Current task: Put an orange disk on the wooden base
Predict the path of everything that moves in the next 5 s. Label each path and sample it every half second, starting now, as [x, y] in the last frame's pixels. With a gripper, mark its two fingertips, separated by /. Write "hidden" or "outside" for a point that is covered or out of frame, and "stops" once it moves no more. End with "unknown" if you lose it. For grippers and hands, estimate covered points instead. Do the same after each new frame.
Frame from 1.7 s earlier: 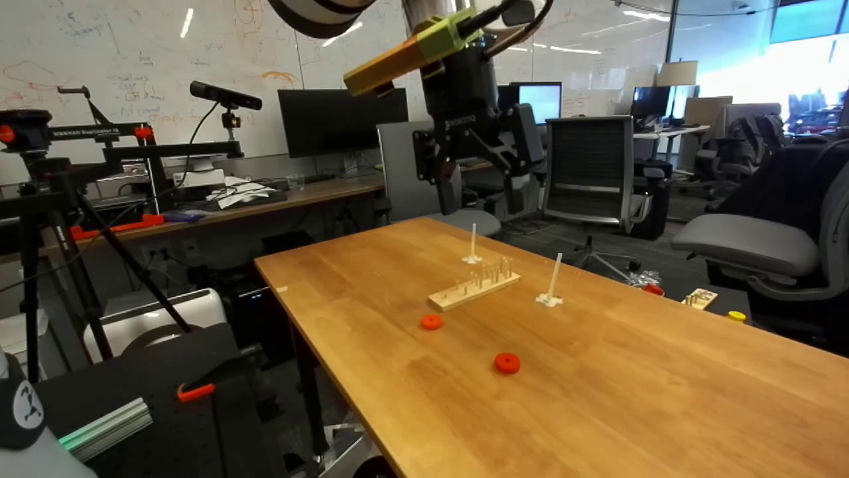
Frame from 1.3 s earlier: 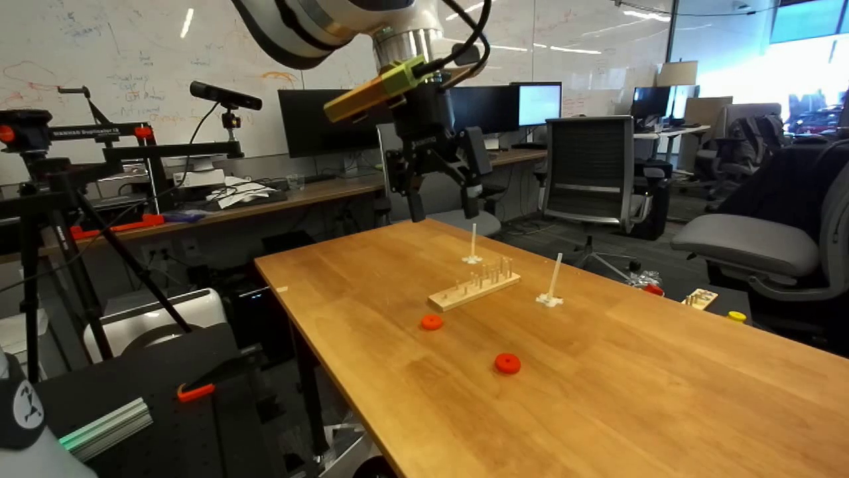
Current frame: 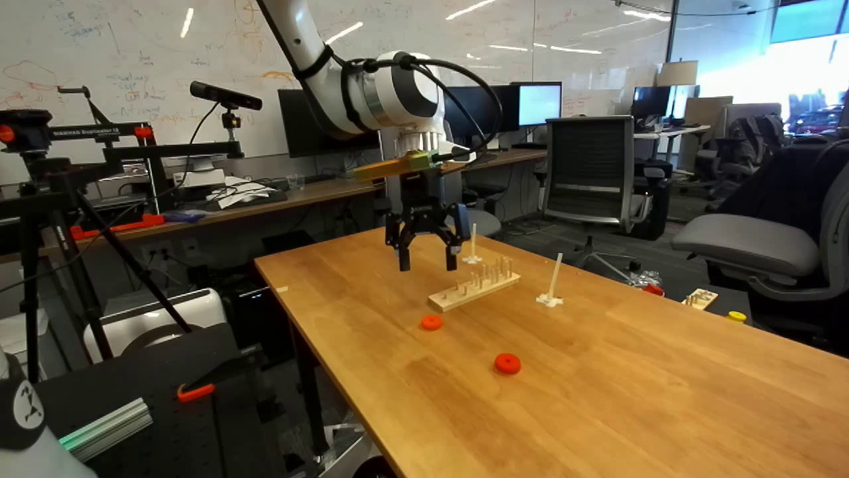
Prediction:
orange disk: [431, 321] [431, 321] [431, 321] [431, 321] [431, 321] [431, 321] [431, 321] [431, 321] [432, 321] [428, 315] [418, 287]
gripper: [452, 270]/[408, 271] [447, 275]/[403, 274] [434, 285]/[390, 280] [435, 296]/[395, 286] [441, 302]/[404, 290] [452, 318]/[415, 303] [452, 330]/[415, 314] [448, 329]/[422, 318] [444, 327]/[427, 319] [440, 323]/[423, 316] [431, 290]/[414, 285]

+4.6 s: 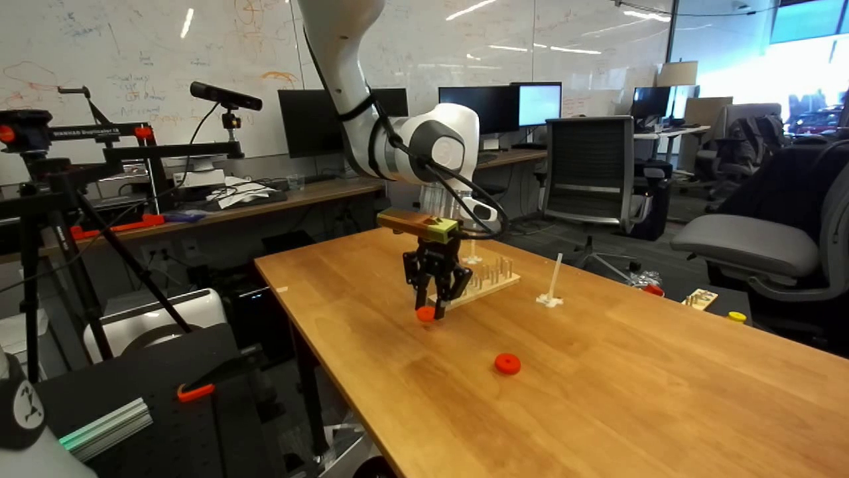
orange disk: [427, 313] [416, 281] [413, 251] [420, 232] [426, 227] [430, 230] [431, 231] [433, 225] [442, 202] [451, 207] [455, 220]
gripper: [438, 318]/[421, 311] [429, 283]/[412, 278] [425, 253]/[410, 249] [434, 230]/[418, 227] [436, 229]/[421, 225] [445, 232]/[429, 228] [444, 233]/[428, 230] [445, 229]/[430, 225] [455, 204]/[440, 200] [466, 210]/[452, 206] [467, 223]/[453, 219]

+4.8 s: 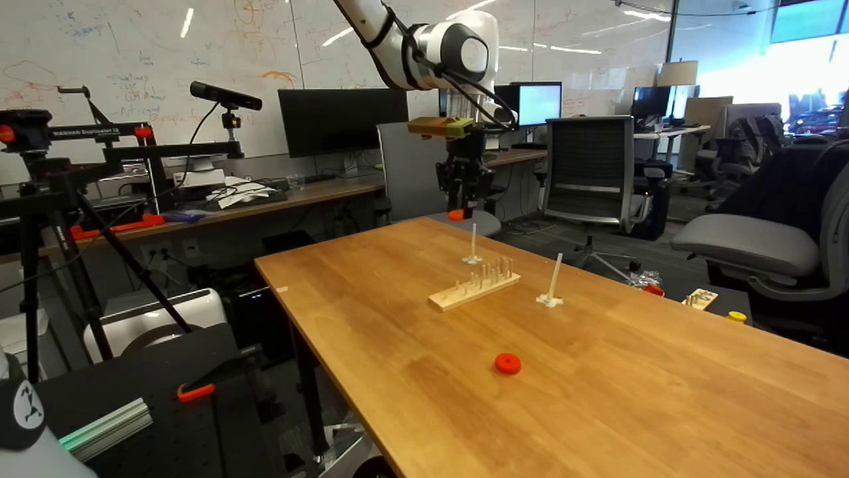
orange disk: [456, 215] [454, 226] [458, 236] [456, 245] [454, 253] [457, 259] [459, 264] stops
gripper: [468, 218]/[454, 214] [466, 230]/[453, 226] [470, 240]/[456, 236] [469, 250]/[455, 245] [467, 257]/[453, 252] [469, 262]/[456, 256] [471, 268]/[457, 263] stops

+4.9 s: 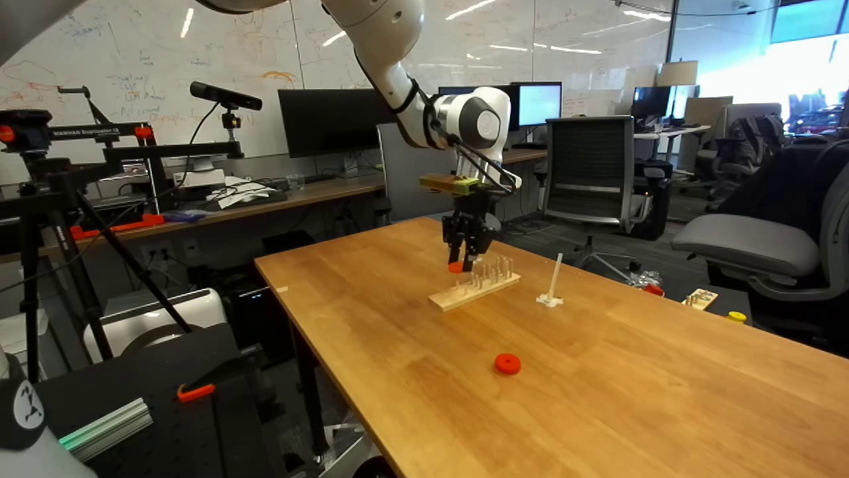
gripper: [467, 271]/[455, 266] [467, 271]/[455, 266] [466, 274]/[454, 269] [466, 279]/[454, 273] [468, 281]/[455, 275] [469, 282]/[457, 277] stops

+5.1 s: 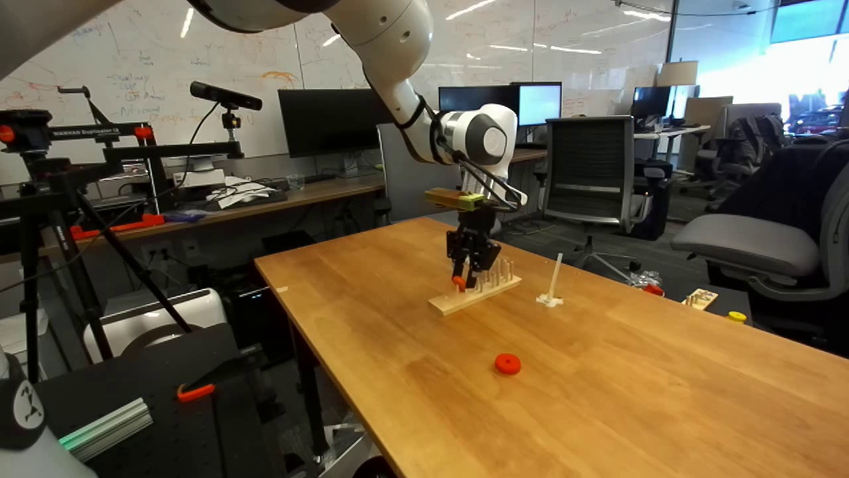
orange disk: [459, 281] [457, 280] [455, 279] [453, 270] [454, 272] [453, 274] [451, 277] [451, 281] [450, 280] [451, 270] [451, 263]
gripper: [471, 288]/[458, 282] [470, 288]/[457, 282] [467, 285]/[454, 279] [465, 274]/[451, 269] [465, 276]/[452, 271] [465, 279]/[451, 273] [464, 282]/[450, 276] [462, 287]/[449, 281] [461, 287]/[448, 280] [462, 275]/[449, 269] [463, 266]/[450, 260]

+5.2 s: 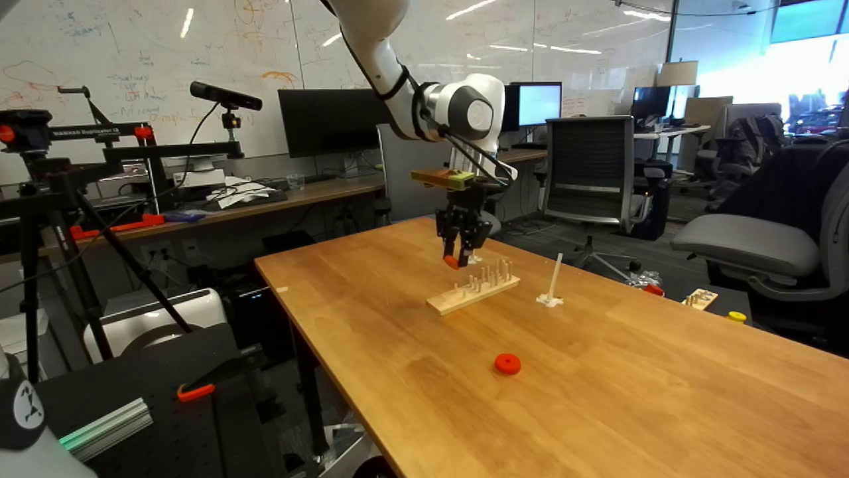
orange disk: [451, 262] [452, 263] [454, 267] [455, 274] [455, 278] stops
gripper: [463, 266]/[450, 260] [464, 267]/[451, 261] [466, 273]/[452, 267] [466, 279]/[453, 273] [466, 283]/[453, 277] stops

